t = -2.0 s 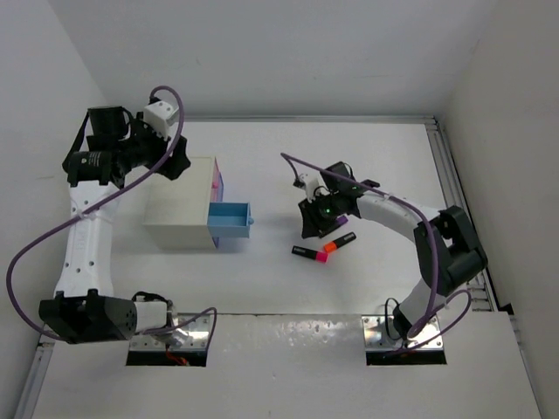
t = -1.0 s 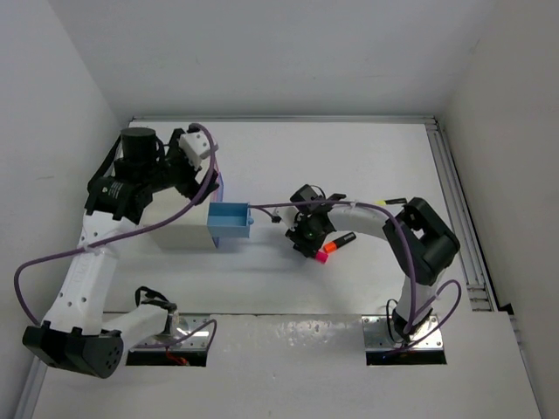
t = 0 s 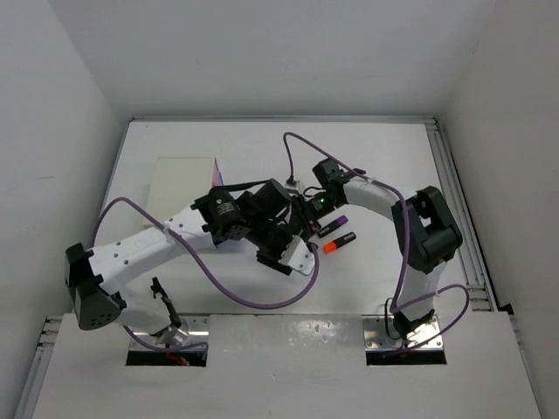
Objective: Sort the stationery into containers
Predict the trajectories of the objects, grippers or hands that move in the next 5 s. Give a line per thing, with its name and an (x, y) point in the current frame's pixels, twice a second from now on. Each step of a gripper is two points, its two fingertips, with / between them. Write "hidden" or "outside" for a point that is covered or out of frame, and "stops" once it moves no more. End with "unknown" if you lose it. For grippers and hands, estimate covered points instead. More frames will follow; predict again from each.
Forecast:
pink highlighter: hidden hidden hidden hidden (244, 185) (232, 202) (225, 210) (228, 220) stops
robot's left gripper: (300, 251)/(290, 268) (305, 251)/(295, 267) (301, 253)/(298, 258) (295, 209)/(295, 214) (256, 174)/(257, 179) (243, 195)/(244, 199) (234, 201)/(235, 208) (235, 173)/(239, 192) (246, 176)/(248, 197) (249, 179)/(251, 199) (249, 178)/(252, 199)
robot's right gripper: (284, 243)/(286, 245) (284, 247)/(286, 249) (282, 244)/(285, 247) (307, 181)/(310, 189) (317, 191)/(322, 197) (318, 196)/(323, 201) (323, 203)/(329, 207) (339, 215)/(346, 213) (338, 207)/(343, 196) (330, 226)/(330, 214) (329, 234)/(327, 221)

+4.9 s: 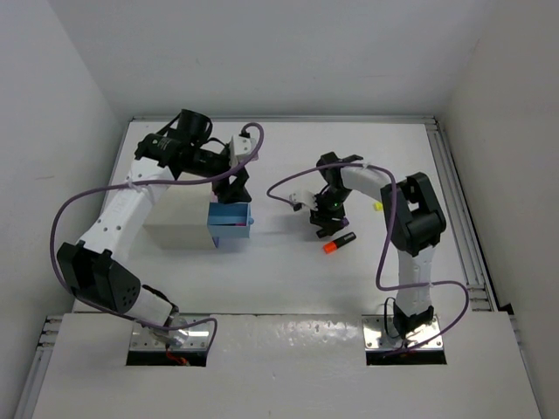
purple highlighter: (332, 226) (333, 227) (327, 226) (302, 233) hidden hidden hidden hidden (258, 189) (246, 192) (232, 206)
robot's left gripper: (249, 178)/(252, 199) (248, 179)/(252, 200) (247, 187)/(250, 209) (266, 197)/(263, 224) (297, 235)/(286, 257) (304, 251)/(293, 268) (305, 256)/(299, 267) (304, 254)/(301, 259) (293, 195)/(293, 201) (260, 181)/(260, 187) (245, 199)/(245, 204)
robot's right gripper: (329, 235)/(327, 222) (327, 234)/(324, 223) (319, 227)/(319, 225) (294, 232)/(296, 231) (291, 247)/(294, 249) (286, 246)/(289, 249) (285, 244)/(288, 246) (283, 244)/(291, 250) (338, 199)/(347, 204) (343, 211)/(351, 215) (346, 210)/(354, 214)

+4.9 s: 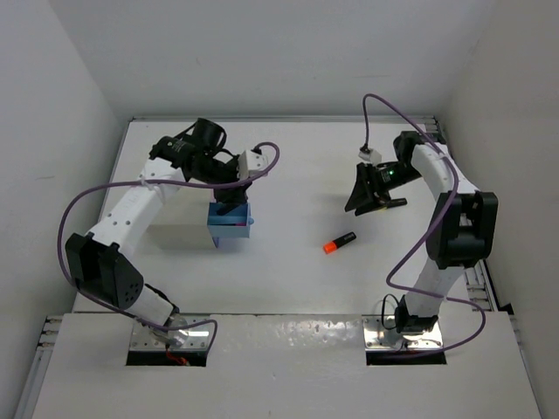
purple highlighter: (232, 205) (227, 212) (225, 216) stops
orange highlighter: (339, 243) (339, 243) (339, 243) (339, 243) (339, 243) (340, 243) (339, 243) (317, 195) (299, 163) (294, 163) (293, 165)
robot's left gripper: (246, 197)/(247, 202) (239, 209)/(240, 214) (238, 202)/(239, 221) (251, 178)/(254, 200) (251, 164)/(256, 184) (249, 166)/(254, 187) (248, 163)/(254, 183) (235, 133)/(250, 150) (261, 137)/(272, 143) (274, 141)/(284, 144) (281, 144)/(290, 149)
robot's right gripper: (346, 210)/(354, 214) (349, 213)/(358, 216) (353, 230)/(362, 226) (345, 240)/(348, 229) (338, 251)/(334, 235) (341, 249)/(336, 234) (341, 245)/(339, 239) (308, 194)/(312, 191) (295, 160)/(298, 161) (289, 166)/(294, 166) (290, 167)/(295, 165)

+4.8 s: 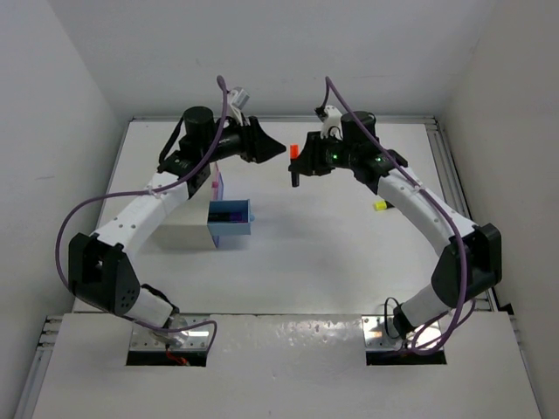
orange highlighter: (294, 165) (291, 165) (289, 168) (277, 159) (247, 167) (237, 188) (234, 202) (231, 215) (230, 220) stops
robot's left gripper: (277, 143)/(286, 147) (282, 148)/(290, 151) (284, 148)/(291, 150) (282, 148)/(284, 149) (252, 146)/(253, 150) (246, 194)/(245, 198) (241, 200)/(241, 204) (241, 195)/(238, 213) (260, 170)/(259, 190) (266, 170)/(265, 188) (266, 173)/(267, 190)
robot's right gripper: (291, 167)/(296, 166) (287, 167)/(292, 165) (284, 170)/(290, 167) (281, 172)/(296, 166) (319, 154)/(334, 154) (332, 155)/(346, 157) (337, 162)/(352, 164) (359, 173)/(375, 170) (383, 183)/(389, 178) (399, 200)/(400, 187) (393, 208)/(393, 196)

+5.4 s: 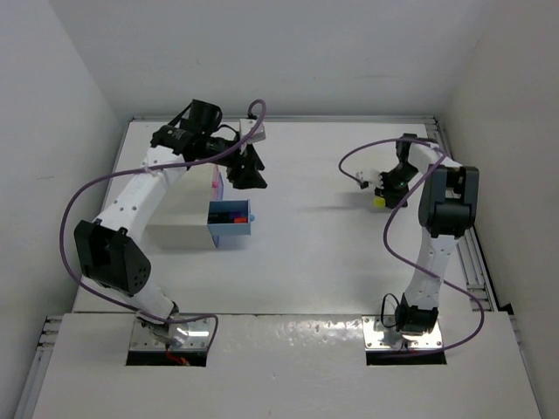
yellow highlighter: (390, 203) (354, 179) (311, 158) (301, 161) (299, 162) (297, 162) (271, 179) (239, 200) (224, 211) hidden (222, 215)
robot's left gripper: (265, 169)/(267, 185) (262, 151)/(271, 166) (272, 132)/(283, 140) (289, 140)/(297, 144) (292, 145)/(296, 147) (295, 145)/(298, 146) (272, 142)/(275, 146) (246, 181)/(247, 186) (236, 208)/(236, 212) (234, 203)/(234, 220) (237, 166)/(238, 168)
robot's right gripper: (390, 206)/(389, 203) (351, 187)/(354, 184) (309, 157)/(314, 156) (296, 162)/(302, 160) (294, 164)/(299, 161) (292, 163)/(297, 160) (308, 154)/(324, 148) (318, 159)/(331, 156) (316, 165)/(328, 162) (315, 167)/(327, 165) (309, 174)/(315, 174)

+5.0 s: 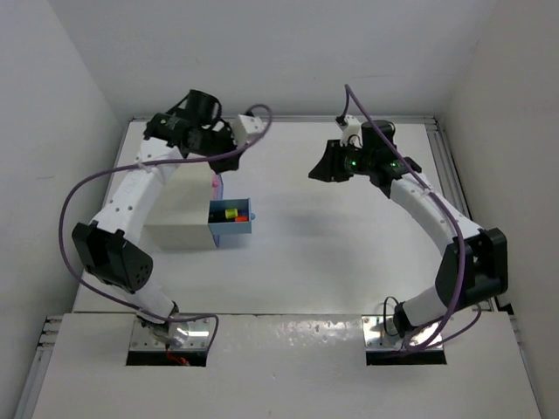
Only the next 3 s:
orange highlighter: (230, 219) (230, 219) (227, 220) (215, 221) (204, 222) hidden hidden
yellow highlighter: (222, 215) (222, 215) (220, 215) (209, 216) (199, 216) hidden hidden
blue drawer: (231, 216) (231, 216) (228, 217) (216, 218) (201, 218) (194, 218) (193, 218)
robot's left gripper: (237, 166)/(238, 168) (133, 161)/(136, 161) (118, 198)/(121, 198) (141, 209)/(144, 209) (147, 210)/(150, 209) (148, 208)/(151, 208) (147, 203)/(151, 203)
robot's right gripper: (309, 174)/(315, 174) (276, 204)/(279, 204) (255, 213)/(257, 213) (236, 214)/(238, 214) (219, 214)/(221, 214) (212, 212)/(215, 212) (211, 209)/(215, 208)

